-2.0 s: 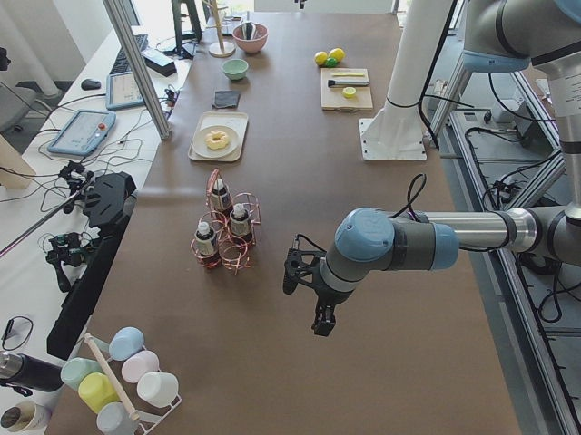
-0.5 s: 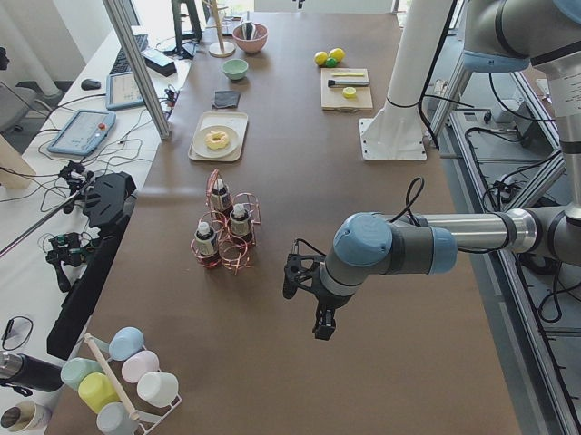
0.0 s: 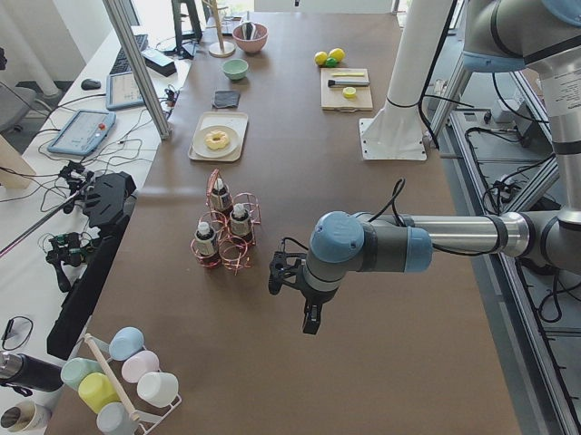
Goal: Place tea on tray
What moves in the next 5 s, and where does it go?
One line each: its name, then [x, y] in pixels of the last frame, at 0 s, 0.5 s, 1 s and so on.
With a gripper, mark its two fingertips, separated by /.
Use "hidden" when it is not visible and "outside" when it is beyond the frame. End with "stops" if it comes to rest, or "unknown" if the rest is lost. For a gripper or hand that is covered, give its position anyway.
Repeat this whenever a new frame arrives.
tea bottle with white cap: [241, 226] [241, 226] [241, 226] [241, 226] [241, 226] [241, 226] [241, 226] [241, 226] [241, 226] [241, 226] [241, 214]
robot's left gripper: [308, 326]/[312, 291] [296, 319]/[301, 286] [290, 315]/[298, 282] [273, 288]/[281, 257] [262, 241]/[269, 213] [244, 216]/[252, 192] [234, 218]/[242, 196] [235, 221]/[243, 200] [238, 221]/[244, 205] [239, 216]/[242, 207] [231, 204]/[235, 195]
robot's right gripper: [295, 6]/outside [290, 7]/outside [291, 9]/[286, 1] [293, 10]/[288, 3] [294, 12]/[288, 5] [294, 13]/[288, 7] [294, 16]/[289, 10] stops

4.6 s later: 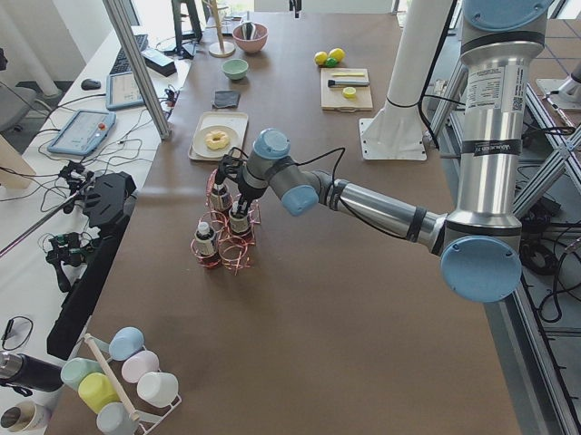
tea bottle with white cap: [241, 226] [241, 211] [243, 196] [261, 170] [280, 144] [288, 127] [295, 117] [296, 118] [298, 120] stops
robot's left gripper: [239, 214]/[242, 206] [229, 201]/[233, 192] [238, 181]/[242, 173] [267, 146]/[269, 137] [278, 123]/[280, 116] [293, 107]/[294, 101] [295, 99]/[295, 94] [298, 103]/[299, 98] [298, 105]/[298, 100] [300, 107]/[300, 102] [300, 102]/[301, 89]

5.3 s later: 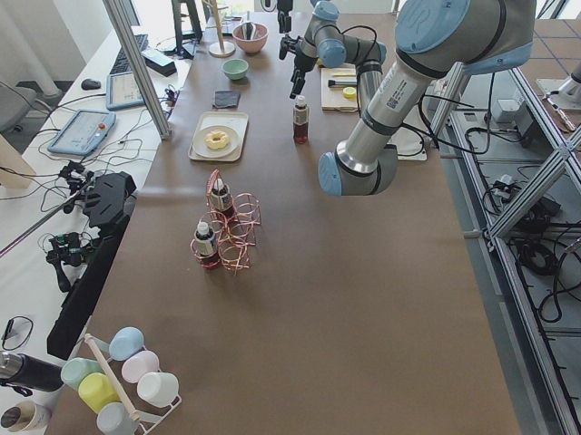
tea bottle with white cap: [300, 121] [300, 121] [300, 121] [300, 121] [300, 121] [300, 121] [300, 121] [300, 121] [293, 117] [277, 110] [248, 104]
robot's left gripper: [293, 99]/[294, 84] [272, 119]/[275, 104] [259, 147]/[265, 129] [257, 161]/[264, 141] [256, 159]/[262, 138] [256, 162]/[262, 141] [256, 163]/[262, 142] [256, 164]/[262, 143] [256, 163]/[262, 141] [271, 160]/[276, 138] [285, 163]/[289, 139]
robot's right gripper: [285, 37]/[280, 30] [286, 66]/[284, 60] [295, 77]/[293, 70] [298, 89]/[297, 80] [302, 99]/[300, 89] [301, 103]/[299, 93] [300, 103]/[298, 95] [299, 104]/[298, 97] [294, 99]/[293, 94] [264, 81]/[264, 77] [225, 73]/[226, 69]

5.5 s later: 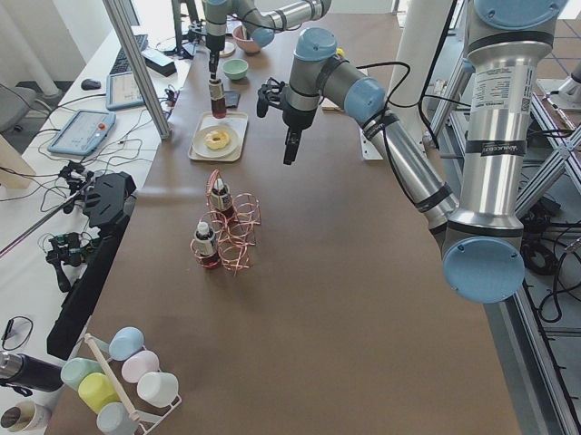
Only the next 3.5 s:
robot's left gripper: [287, 164]/[291, 140] [286, 163]/[291, 140] [286, 163]/[291, 140] [287, 163]/[291, 140] [280, 181]/[283, 158] [266, 205]/[271, 182] [262, 235]/[270, 209] [268, 272]/[279, 243]
robot's right gripper: [212, 77]/[213, 73] [212, 82]/[213, 77] [213, 84]/[214, 80] [212, 86]/[214, 78] [215, 65]/[217, 56] [243, 40]/[243, 32] [270, 29]/[267, 20] [286, 13]/[280, 5]

